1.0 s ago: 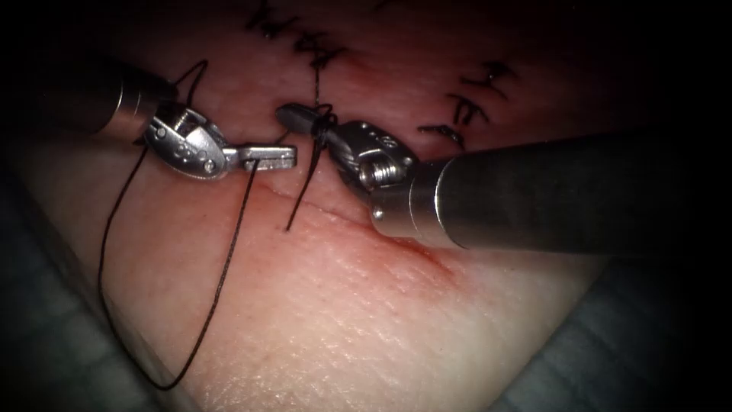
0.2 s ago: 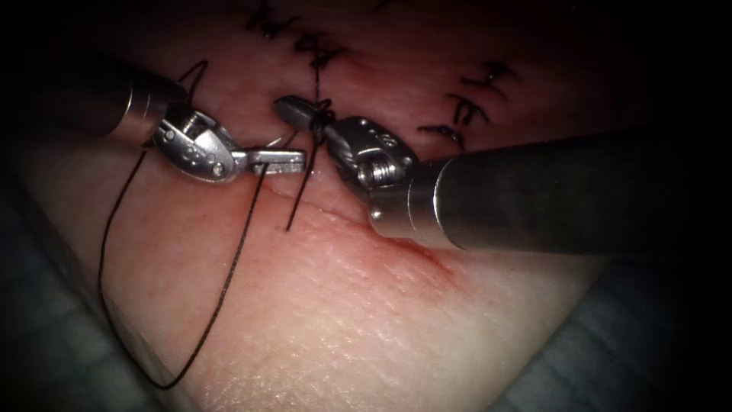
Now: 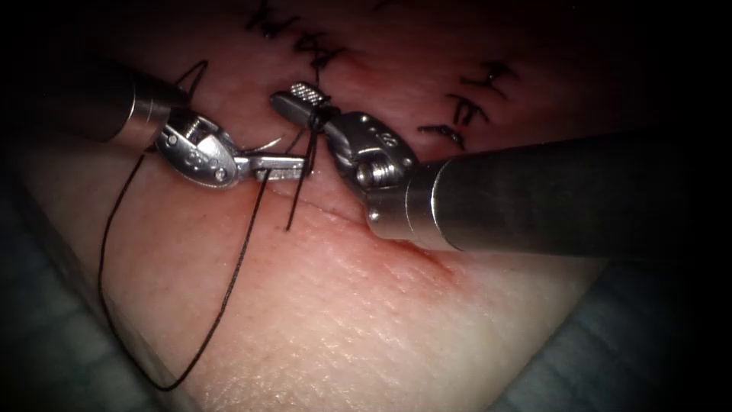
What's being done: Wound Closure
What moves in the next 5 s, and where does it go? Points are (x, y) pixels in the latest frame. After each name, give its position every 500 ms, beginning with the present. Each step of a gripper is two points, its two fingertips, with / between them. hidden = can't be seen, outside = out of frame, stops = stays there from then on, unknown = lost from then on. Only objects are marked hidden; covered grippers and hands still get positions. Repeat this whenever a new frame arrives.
left gripper: (307, 162)/(305, 174) (315, 153)/(313, 166) (324, 144)/(323, 156) (336, 137)/(335, 149) (337, 133)/(336, 146) (334, 137)/(333, 149) (327, 148)/(326, 159) (319, 145)/(318, 157) (315, 141)/(315, 152) (302, 131)/(303, 142) (291, 105)/(292, 117)
right gripper: (271, 101)/(294, 85) (273, 112)/(315, 88) (282, 110)/(325, 89) (292, 103)/(335, 86) (287, 100)/(327, 83) (290, 94)/(324, 80) (312, 86)/(325, 78) (313, 87)/(320, 81) (302, 95)/(309, 89) (284, 113)/(291, 106) (267, 147)/(274, 140)

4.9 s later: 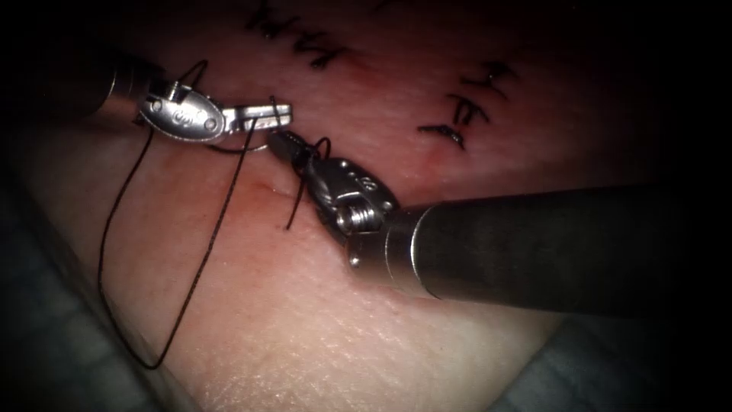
black suture thread: (206, 209) (204, 211) (205, 201) (210, 183) (222, 175) (233, 167) (245, 158) (255, 148) (257, 144) (258, 140) (265, 138)
left gripper: (289, 109)/(291, 120) (297, 92)/(297, 104) (311, 65)/(311, 78) (321, 33)/(321, 45) outside outside outside outside outside outside outside
right gripper: (269, 140)/(276, 133) (260, 177)/(268, 171) (264, 200)/(272, 193) (269, 240)/(278, 233) (262, 245)/(271, 238) (255, 250)/(264, 243) (248, 257)/(257, 250) (240, 271)/(250, 265) (232, 278)/(242, 272) (226, 282)/(236, 277) (211, 305)/(222, 301)

